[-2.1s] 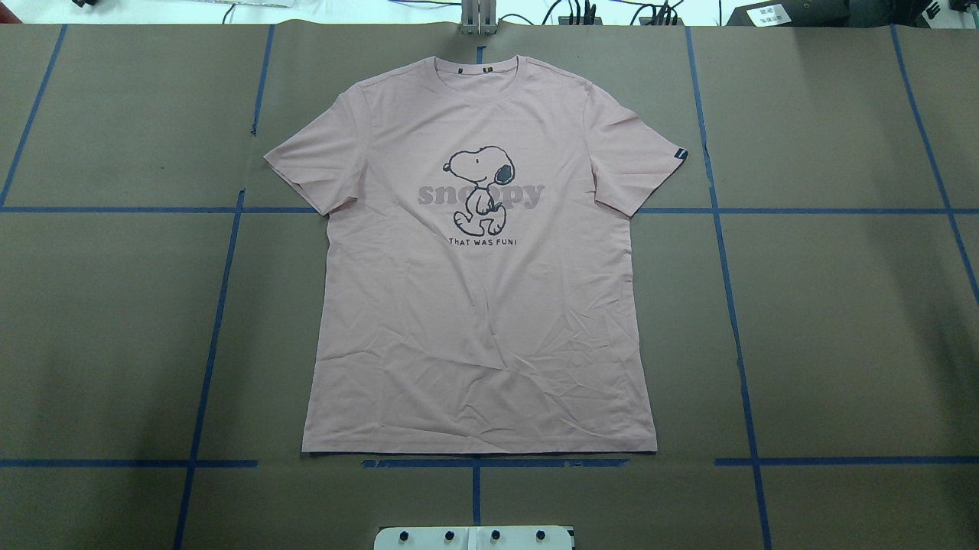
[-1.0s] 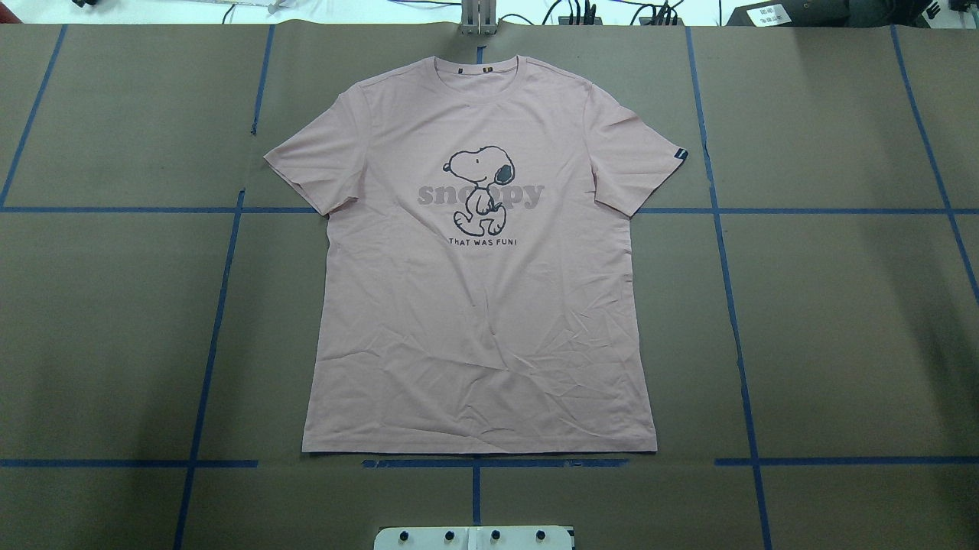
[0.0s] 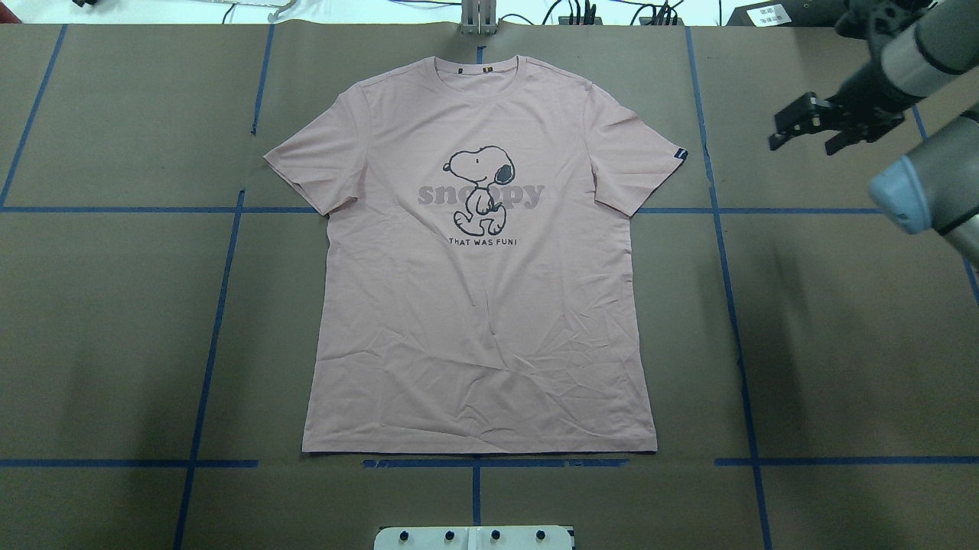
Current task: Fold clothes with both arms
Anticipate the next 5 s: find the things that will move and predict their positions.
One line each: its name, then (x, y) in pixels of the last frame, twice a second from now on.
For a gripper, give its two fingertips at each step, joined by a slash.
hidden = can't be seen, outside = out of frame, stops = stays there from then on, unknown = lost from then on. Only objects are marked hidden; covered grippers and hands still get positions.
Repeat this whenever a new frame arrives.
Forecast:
robot's left gripper: outside outside outside outside outside outside outside outside outside outside (131, 160)/(182, 158)
robot's right gripper: (772, 147)/(824, 151) (665, 118)/(712, 132) (664, 134)/(706, 147) (668, 140)/(699, 149) (666, 149)/(692, 156) (674, 153)/(685, 156) (654, 141)/(655, 142) (601, 142)/(602, 142) (582, 140)/(584, 141) (564, 129)/(599, 135) (596, 141)/(649, 151)

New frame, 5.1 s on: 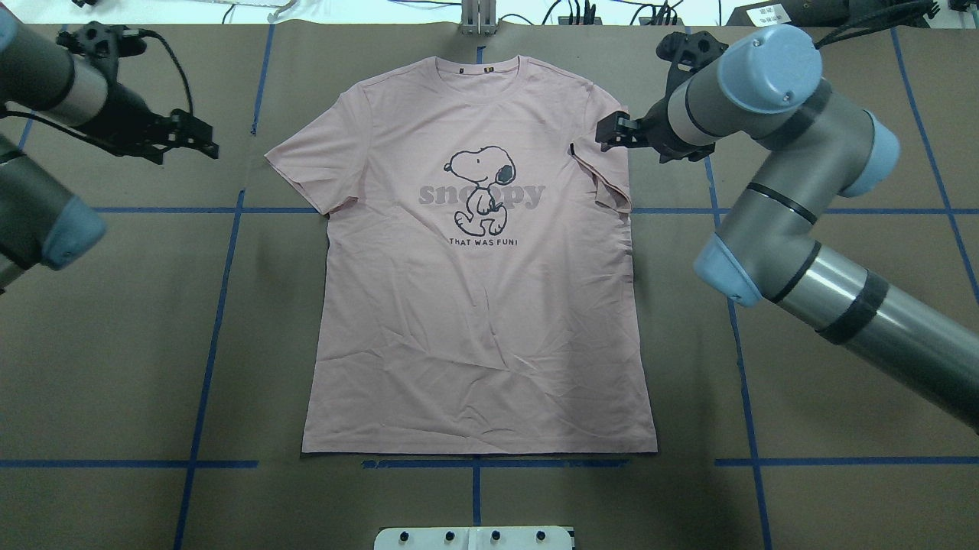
robot's left gripper: (164, 160)/(215, 155) (229, 157)/(273, 151) (251, 158)/(287, 155) (259, 160)/(282, 158) (268, 158)/(282, 157) (300, 146)/(300, 146) (364, 148)/(364, 148) (383, 129)/(383, 129) (386, 135)/(405, 131) (360, 161)/(407, 144) (341, 184)/(384, 167)
robot's right gripper: (605, 146)/(658, 157) (627, 162)/(680, 173) (627, 162)/(681, 173) (626, 162)/(680, 173) (625, 161)/(678, 172) (623, 160)/(677, 172) (622, 160)/(676, 171) (622, 160)/(676, 172) (620, 161)/(673, 173) (578, 215)/(631, 238) (574, 363)/(624, 393)

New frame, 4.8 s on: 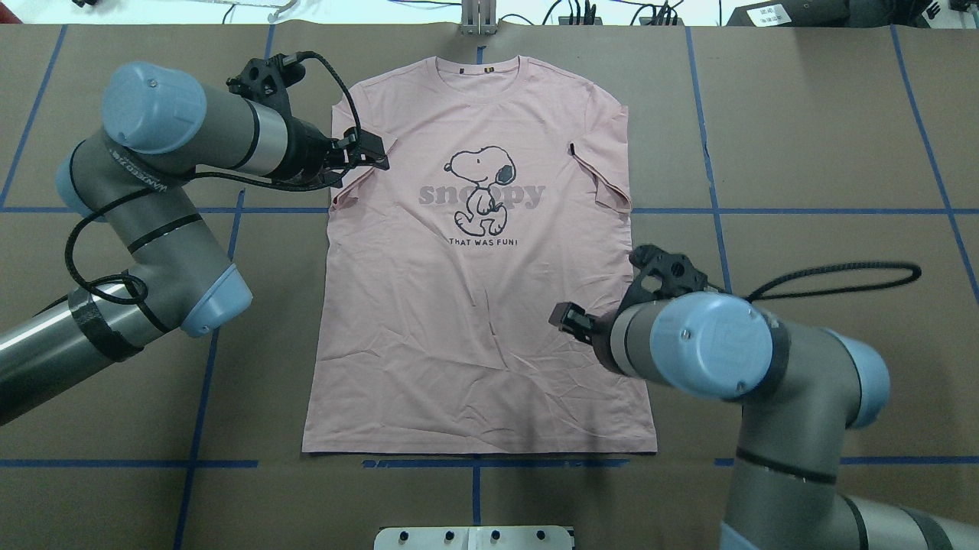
robot's left gripper: (344, 180)/(387, 163) (340, 185)/(383, 167) (341, 187)/(384, 167) (341, 187)/(384, 167) (340, 187)/(384, 167) (339, 188)/(382, 168) (336, 189)/(379, 169) (309, 273)/(352, 249) (309, 421)/(352, 392) (298, 464)/(338, 438) (302, 454)/(325, 439)
robot's right gripper: (565, 322)/(617, 350) (603, 397)/(646, 426) (618, 424)/(656, 456) (626, 430)/(661, 459) (629, 433)/(661, 460) (631, 434)/(660, 458) (644, 435)/(645, 436) (639, 430)/(640, 430) stops

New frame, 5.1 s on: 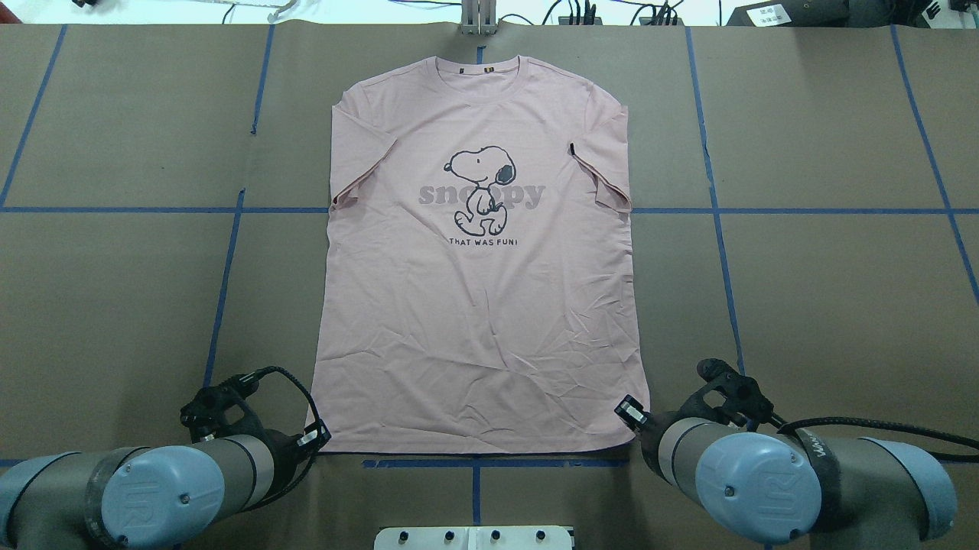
pink Snoopy T-shirt: (480, 263) (480, 263) (481, 280) (483, 303) (482, 266) (480, 230) (479, 201) stops
robot's left gripper: (306, 450)/(320, 441) (312, 443)/(313, 443) (316, 475)/(317, 475) (305, 475)/(306, 474) (320, 279)/(320, 278) (287, 176)/(287, 175) (294, 122)/(295, 122) (319, 119)/(320, 119) (319, 118)/(330, 113) (309, 124)/(325, 116) (303, 129)/(318, 121)
robot's right gripper: (639, 428)/(639, 428) (639, 427)/(640, 428) (651, 461)/(651, 461) (674, 433)/(674, 434) (648, 268)/(648, 269) (661, 164)/(662, 165) (640, 104)/(641, 104) (614, 99)/(615, 100) (596, 94)/(615, 104) (590, 139)/(637, 165) (616, 222)/(655, 248)

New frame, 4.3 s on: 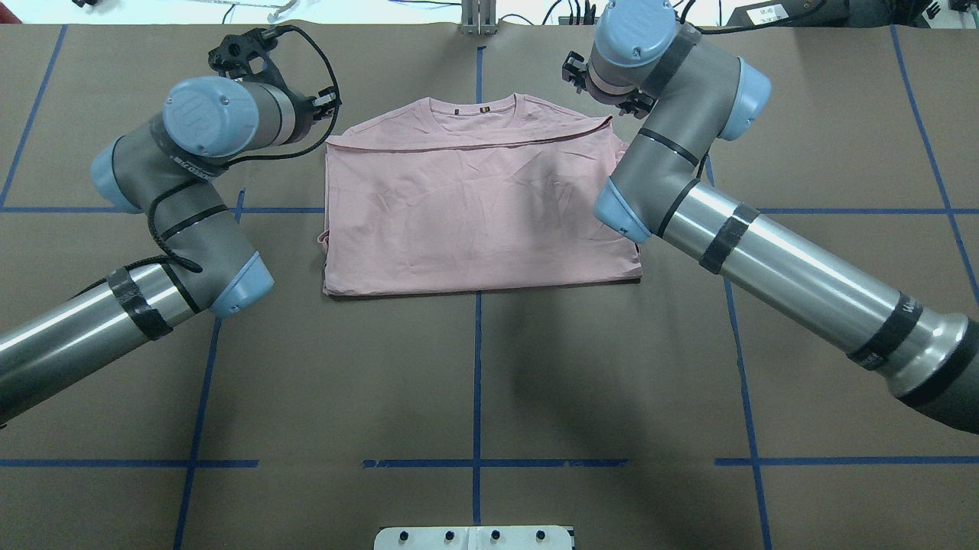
pink Snoopy T-shirt: (479, 202) (479, 202) (479, 202) (479, 202) (479, 202) (490, 216) (544, 318) (586, 396) stops
robot's left gripper: (313, 119)/(328, 112) (305, 127)/(320, 119) (303, 129)/(318, 122) (302, 130)/(317, 122) (299, 131)/(315, 123) (299, 134)/(315, 126) (317, 153)/(337, 142) (336, 198)/(371, 176) (352, 319)/(397, 290) (375, 369)/(409, 351) (380, 366)/(411, 350)
robot's right gripper: (584, 96)/(621, 116) (609, 196)/(655, 224) (618, 239)/(653, 263) (616, 261)/(650, 283) (624, 274)/(627, 276) (633, 286)/(633, 286) (677, 452)/(677, 453) outside (640, 390)/(695, 431) (658, 323)/(710, 365) (660, 318)/(711, 361)

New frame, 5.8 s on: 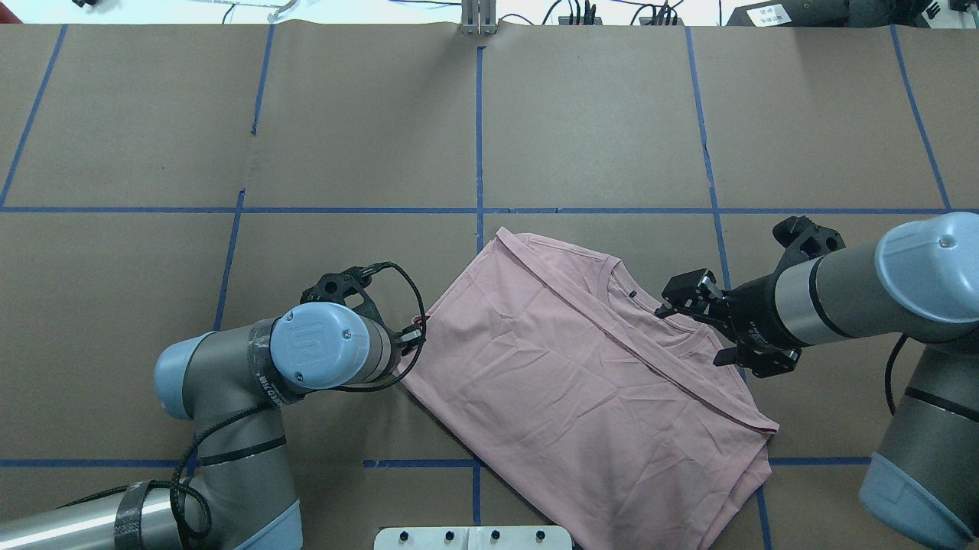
pink Snoopy T-shirt: (586, 396) (578, 387) (542, 348) (508, 312) (487, 290) (467, 268) stops
robot's left gripper: (393, 357)/(398, 354) (385, 341)/(385, 341) (374, 234)/(374, 234) (368, 126)/(368, 126) (363, 100)/(377, 94) (331, 141)/(354, 131) (320, 146)/(344, 135) (320, 146)/(344, 135) (320, 146)/(344, 135) (319, 145)/(343, 134) (296, 159)/(320, 146)
robot's right gripper: (662, 313)/(713, 357) (663, 311)/(714, 354) (660, 303)/(710, 347) (654, 293)/(704, 338) (617, 284)/(666, 328) (545, 292)/(591, 334) (527, 326)/(570, 363) (534, 348)/(572, 379) (541, 353)/(573, 379) (549, 363)/(560, 372) (550, 363)/(552, 364)

